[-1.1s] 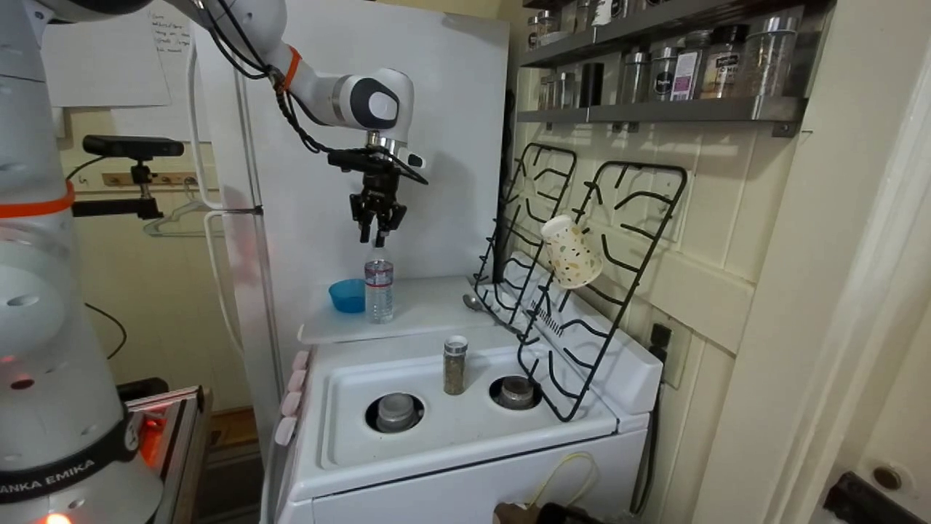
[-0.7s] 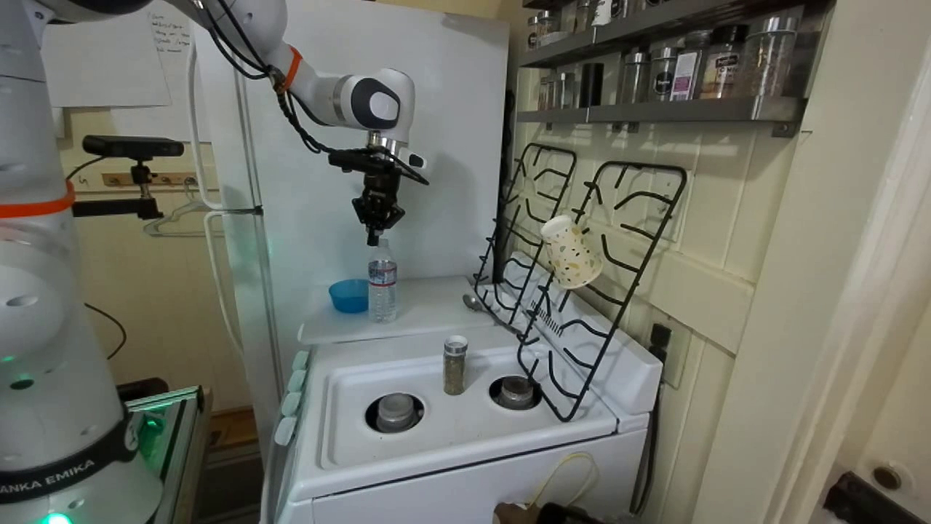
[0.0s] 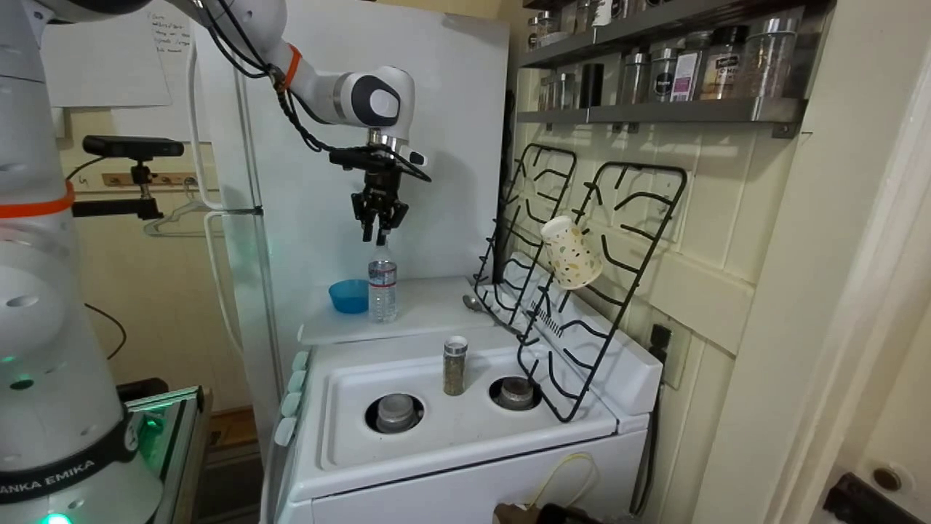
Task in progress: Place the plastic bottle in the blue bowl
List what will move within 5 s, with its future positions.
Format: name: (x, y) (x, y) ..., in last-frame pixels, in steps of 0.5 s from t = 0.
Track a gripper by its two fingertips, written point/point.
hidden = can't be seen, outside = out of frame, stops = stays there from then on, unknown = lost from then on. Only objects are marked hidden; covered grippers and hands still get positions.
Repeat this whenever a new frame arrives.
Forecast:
clear plastic water bottle: (381, 284) (381, 284) (381, 284) (381, 284) (381, 284) (381, 284) (383, 280) (386, 261) (377, 239) (361, 239) (356, 243)
gripper: (381, 246)/(369, 242) (395, 234)/(365, 227) (396, 238)/(365, 230) (395, 240)/(364, 233) (396, 245)/(367, 239) (392, 248)/(373, 245) (387, 248)/(376, 246) (392, 222)/(381, 221) (382, 198)/(369, 198) (370, 202)/(358, 201) (364, 207)/(351, 206)

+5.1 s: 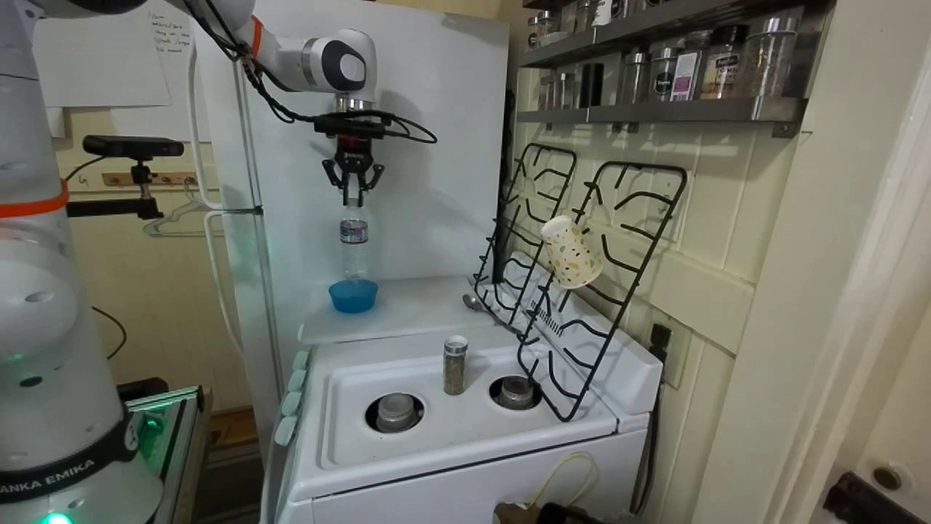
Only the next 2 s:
clear plastic water bottle: (355, 243) (352, 249) (350, 254) (348, 261) (350, 265)
gripper: (362, 207)/(349, 206) (358, 210)/(346, 210) (360, 217)/(347, 217) (356, 222)/(344, 221) (356, 224)/(343, 224)

